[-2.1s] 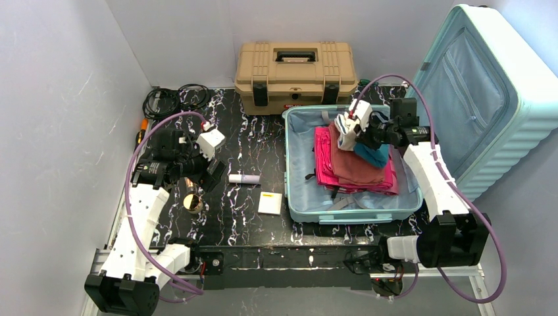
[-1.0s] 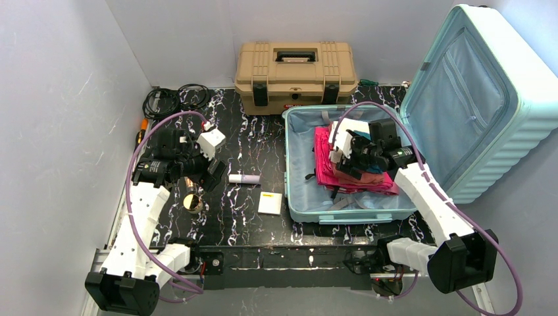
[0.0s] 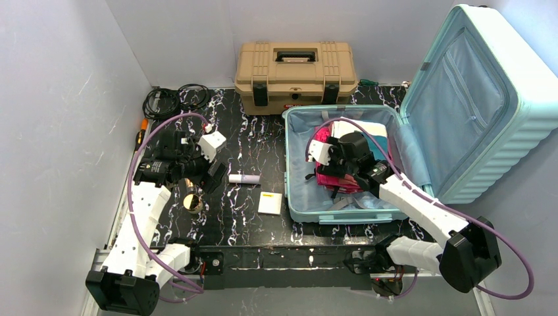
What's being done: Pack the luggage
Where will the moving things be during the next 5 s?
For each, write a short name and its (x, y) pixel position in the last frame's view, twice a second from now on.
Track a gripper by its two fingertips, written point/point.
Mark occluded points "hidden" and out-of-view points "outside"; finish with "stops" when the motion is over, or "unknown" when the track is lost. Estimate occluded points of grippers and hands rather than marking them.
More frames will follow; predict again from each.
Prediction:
lavender tube: (244, 179) (244, 179) (244, 179) (244, 179) (244, 179) (244, 179) (244, 179) (250, 168) (262, 148) (275, 133) (294, 153)
left gripper: (208, 192)/(197, 181) (208, 192)/(197, 181) (208, 192)/(197, 181) (209, 191)/(198, 180) (211, 191)/(199, 180) (224, 191)/(215, 179) (239, 191)/(233, 177) (251, 176)/(245, 163) (265, 151)/(257, 142) (280, 133)/(270, 126) (301, 150)/(289, 148)
right gripper: (318, 174)/(327, 158) (321, 170)/(328, 159) (328, 171)/(332, 160) (325, 171)/(333, 152) (323, 171)/(333, 145) (313, 165)/(325, 138) (316, 160)/(329, 139) (329, 152)/(343, 136) (343, 146)/(357, 134) (355, 139)/(369, 132) (357, 137)/(370, 131)

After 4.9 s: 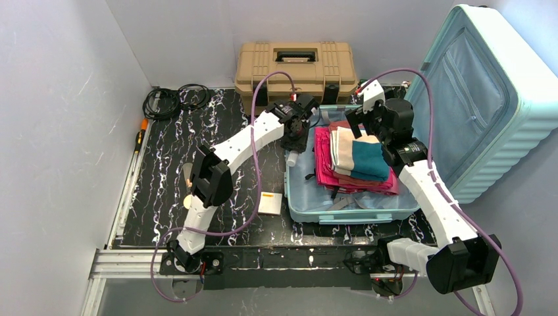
lavender tube: (294, 153) (296, 151) (307, 162) stops
frosted bottle with gold cap: (189, 178) (189, 178) (189, 178) hidden (189, 178) (189, 178) (191, 175) (205, 156) (219, 137) (271, 135) (285, 146)
left gripper: (301, 150)/(289, 148) (303, 149)/(290, 148) (311, 146)/(288, 145) (298, 132)/(274, 127) (224, 149)/(203, 146) (200, 161)/(181, 160) (197, 164)/(183, 165) (210, 145)/(196, 147) (222, 126)/(209, 129) (277, 124)/(263, 125) (292, 135)/(277, 136)

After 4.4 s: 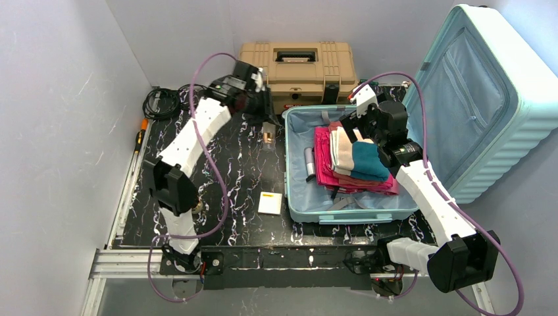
frosted bottle with gold cap: (269, 134) (283, 144) (298, 155) (302, 161) (303, 161) (303, 161) hidden hidden (303, 161) stops
left gripper: (276, 122)/(261, 123) (290, 134)/(275, 135) (304, 145)/(290, 146) (305, 148)/(290, 149) (285, 126)/(265, 127) (257, 117)/(235, 113) (190, 166)/(187, 144) (180, 175)/(176, 150) (178, 179)/(170, 153) (176, 179)/(167, 152) (174, 179)/(165, 151)
right gripper: (352, 142)/(366, 136) (352, 143)/(366, 136) (352, 143)/(366, 136) (351, 144)/(365, 137) (346, 147)/(359, 139) (331, 157)/(343, 146) (273, 196)/(279, 180) (264, 208)/(269, 188) (262, 215)/(265, 193) stops

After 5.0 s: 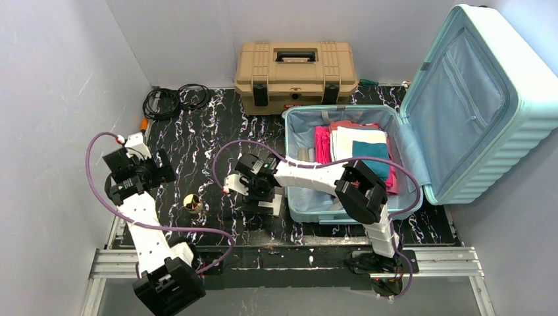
small white box with yellow label: (269, 204) (269, 204) (269, 204) (269, 204) (269, 204) (269, 204) (269, 204) (269, 204) (269, 205) (268, 205) (262, 195)

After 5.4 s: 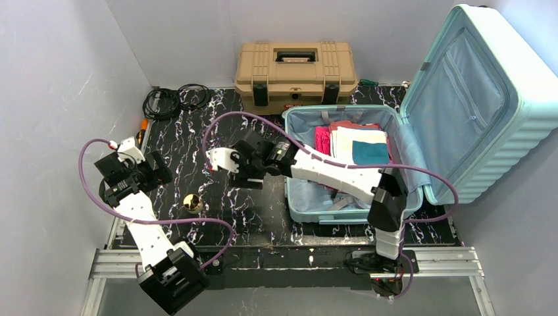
small white box with yellow label: (250, 177) (292, 131) (301, 131) (303, 137) stops
left gripper: (171, 180)/(158, 153) (171, 180)/(158, 153) (170, 180)/(157, 153) (170, 180)/(156, 153) (170, 180)/(156, 153) (171, 180)/(157, 153) (172, 181)/(161, 153) (187, 191)/(171, 176) (195, 201)/(177, 194) (197, 205)/(180, 198) (199, 199)/(186, 192)
right gripper: (247, 188)/(250, 169) (290, 140)/(295, 123) (299, 140)/(302, 123) (301, 145)/(303, 129) (302, 147)/(303, 130) (300, 142)/(303, 125) (300, 141)/(304, 122) (307, 135)/(316, 119) (317, 142)/(330, 126) (322, 149)/(335, 133) (322, 147)/(335, 131)

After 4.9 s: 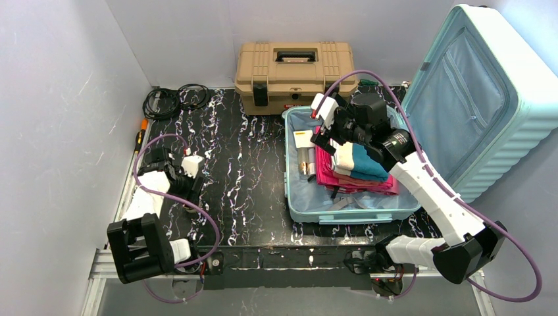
round gold jar: (191, 203) (205, 178) (239, 150) (299, 180) (309, 193) (309, 196) stops
left gripper: (196, 204)/(183, 198) (207, 183)/(195, 175) (237, 159)/(225, 150) (298, 188)/(288, 177) (310, 200)/(301, 189) (310, 204)/(300, 190) (309, 208)/(298, 191) (284, 196)/(273, 180) (256, 183)/(244, 167) (238, 176)/(226, 161) (235, 177)/(223, 162)
right gripper: (322, 149)/(335, 133) (323, 140)/(337, 125) (332, 130)/(347, 118) (362, 117)/(381, 112) (367, 116)/(386, 112) (372, 104)/(392, 99) (378, 90)/(399, 85) (420, 72)/(428, 62) (468, 55)/(461, 38) (495, 46)/(481, 25) (497, 49)/(483, 29)

